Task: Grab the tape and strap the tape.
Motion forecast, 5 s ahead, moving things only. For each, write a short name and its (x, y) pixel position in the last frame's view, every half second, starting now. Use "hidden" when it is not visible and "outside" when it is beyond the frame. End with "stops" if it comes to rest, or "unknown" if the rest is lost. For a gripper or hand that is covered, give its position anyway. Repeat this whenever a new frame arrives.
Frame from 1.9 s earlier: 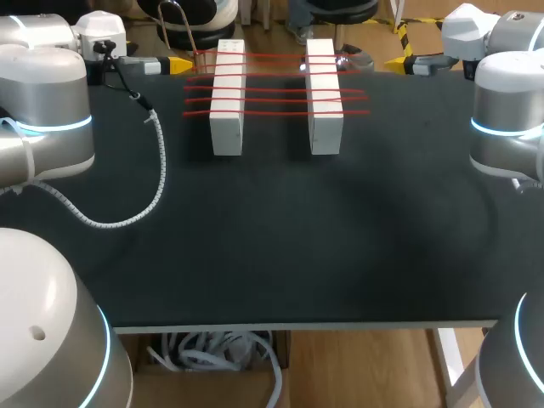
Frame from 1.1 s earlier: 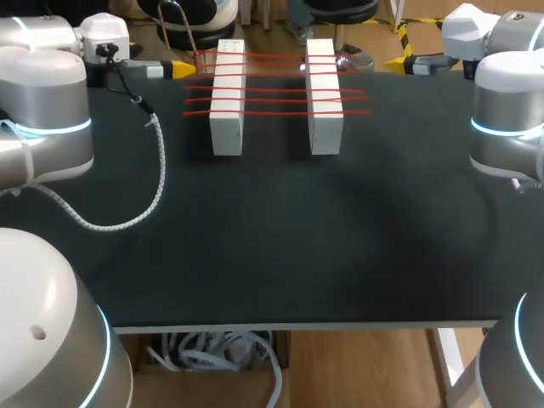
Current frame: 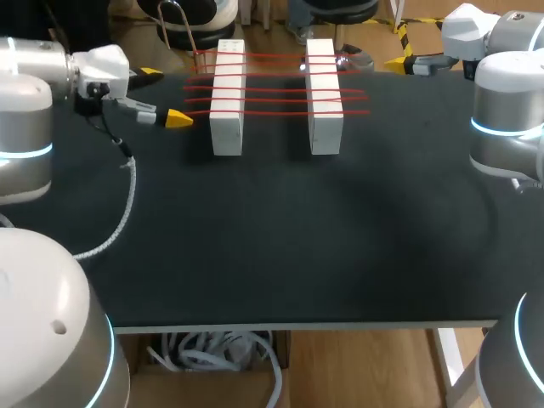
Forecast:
robot's left gripper: (176, 97) (176, 92) (174, 88) (179, 96) (179, 110) (178, 116) (173, 118) (171, 117) (171, 113) (177, 110) (184, 111)

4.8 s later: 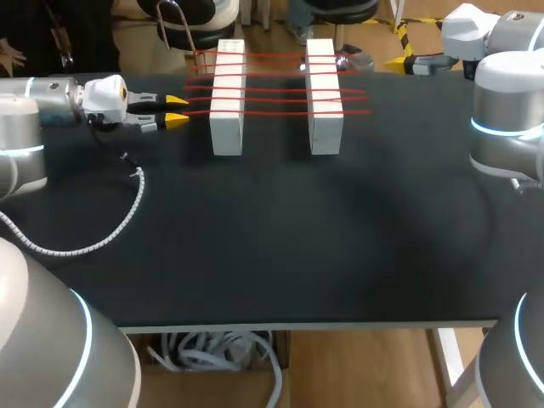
red zip tie: (278, 113) (279, 113) (279, 113) (281, 114) (288, 116) (295, 118) (302, 119) (310, 115) (318, 111) (324, 108) (326, 106)
robot's left gripper: (182, 110) (184, 112) (184, 110) (186, 109) (197, 101) (206, 100) (221, 102) (220, 97) (219, 98) (227, 100) (227, 96)

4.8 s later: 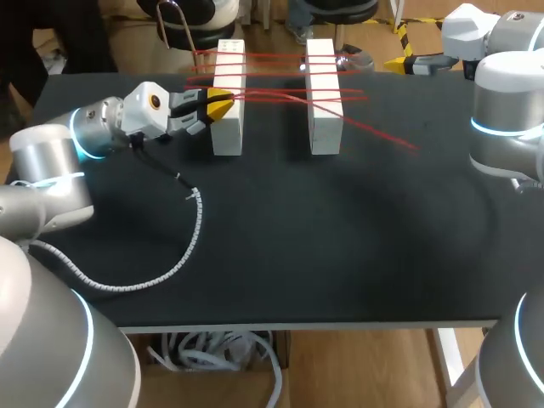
robot's right gripper: (412, 44) (412, 44) (412, 44) (422, 38) (459, 30) (471, 50) (482, 75) (486, 84) (486, 83) (485, 80) (500, 93)

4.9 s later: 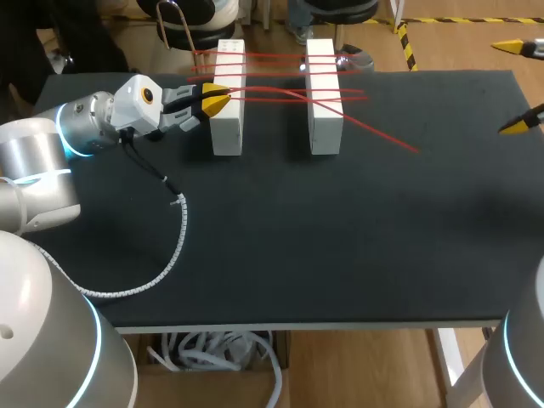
robot's right gripper: (498, 90) (506, 105) (510, 118) (522, 129) (530, 153) (515, 158) (488, 161) (467, 165) (439, 161) (412, 161) (389, 159)

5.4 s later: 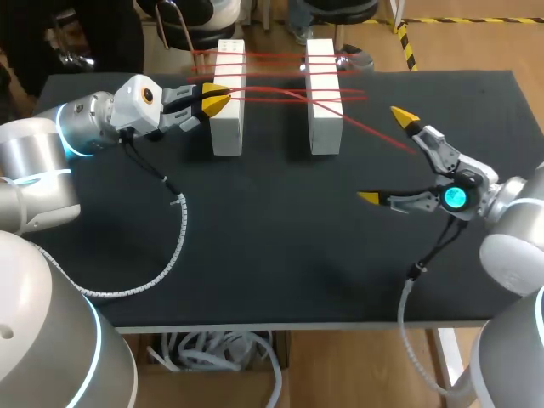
robot's right gripper: (376, 153) (365, 140) (388, 121) (405, 99) (416, 91) (421, 88) (422, 85) (421, 87) (419, 84) (417, 82) (407, 85)

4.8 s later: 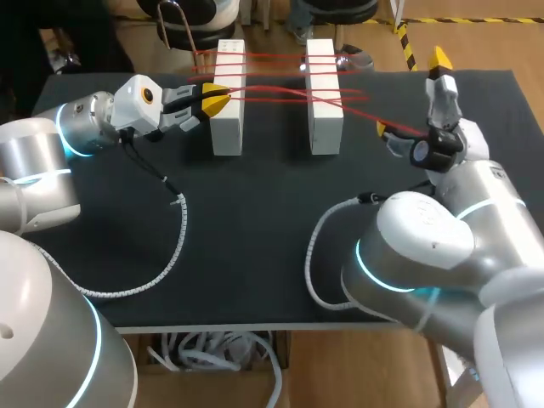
red zip tie: (330, 103) (328, 102) (325, 105) (324, 105) (325, 103) (322, 105) (323, 104) (328, 99) (332, 89) stops
robot's right gripper: (407, 88) (408, 87) (406, 96) (406, 99) (403, 89) (391, 95) (393, 95) (394, 81) (401, 68) (407, 59) (419, 62)

